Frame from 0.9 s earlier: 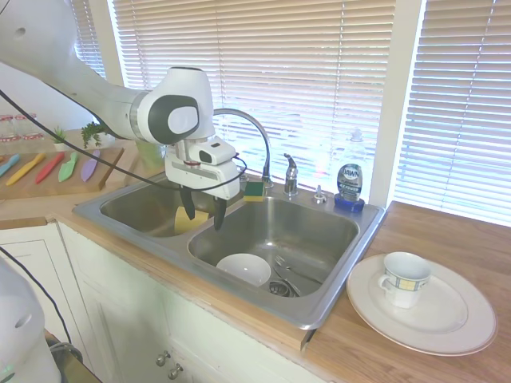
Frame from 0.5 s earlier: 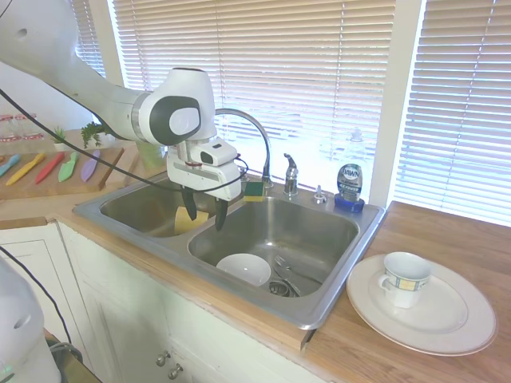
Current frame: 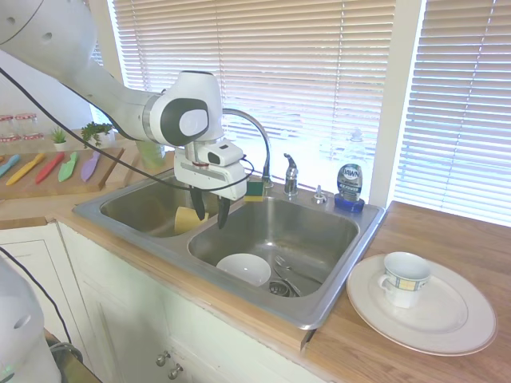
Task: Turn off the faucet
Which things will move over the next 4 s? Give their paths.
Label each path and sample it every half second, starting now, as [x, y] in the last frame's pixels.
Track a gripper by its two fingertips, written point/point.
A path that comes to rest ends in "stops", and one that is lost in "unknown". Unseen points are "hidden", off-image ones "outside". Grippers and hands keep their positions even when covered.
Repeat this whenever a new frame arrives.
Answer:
gripper: [223, 225]/[203, 216] [223, 221]/[212, 216] [249, 194]/[248, 193] [272, 162]/[272, 162] [288, 143]/[288, 143] [291, 152]/[291, 152] [288, 158]/[288, 158] [286, 172]/[286, 172] [261, 204]/[261, 204]

